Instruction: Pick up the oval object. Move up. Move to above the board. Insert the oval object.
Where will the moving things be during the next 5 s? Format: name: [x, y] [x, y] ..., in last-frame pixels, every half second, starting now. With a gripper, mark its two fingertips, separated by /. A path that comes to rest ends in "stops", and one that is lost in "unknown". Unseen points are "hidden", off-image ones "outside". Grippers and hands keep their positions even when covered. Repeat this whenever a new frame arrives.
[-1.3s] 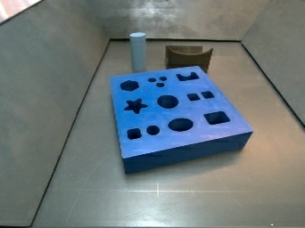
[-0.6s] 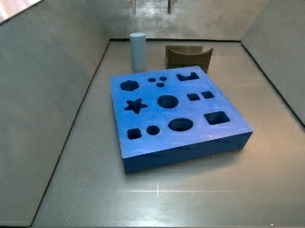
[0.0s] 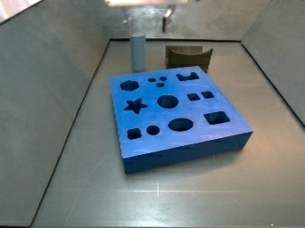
light blue oval peg: [138, 52] [137, 52] [136, 52] [136, 52] [137, 51] [136, 50] [135, 39] hidden hidden hidden hidden
gripper: [164, 33]/[135, 35] [152, 42]/[124, 46] [151, 43]/[123, 47] [143, 48]/[131, 50] [142, 48]/[130, 50] [143, 47]/[131, 49] [143, 35]/[130, 37] [145, 17]/[132, 19] outside outside outside

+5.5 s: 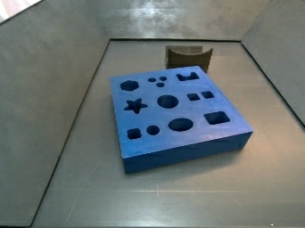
light blue oval peg: hidden hidden [169, 1] [177, 30] [194, 67] [203, 77] [200, 82] [194, 90] [187, 98] [184, 101] [180, 106]
gripper: outside outside outside [193, 24]/[167, 25] [207, 62]/[182, 65] [219, 68]/[196, 73] [212, 76]/[189, 81] [203, 86]/[182, 91] [199, 92]/[178, 96] [196, 94]/[174, 98] [191, 101]/[170, 105]

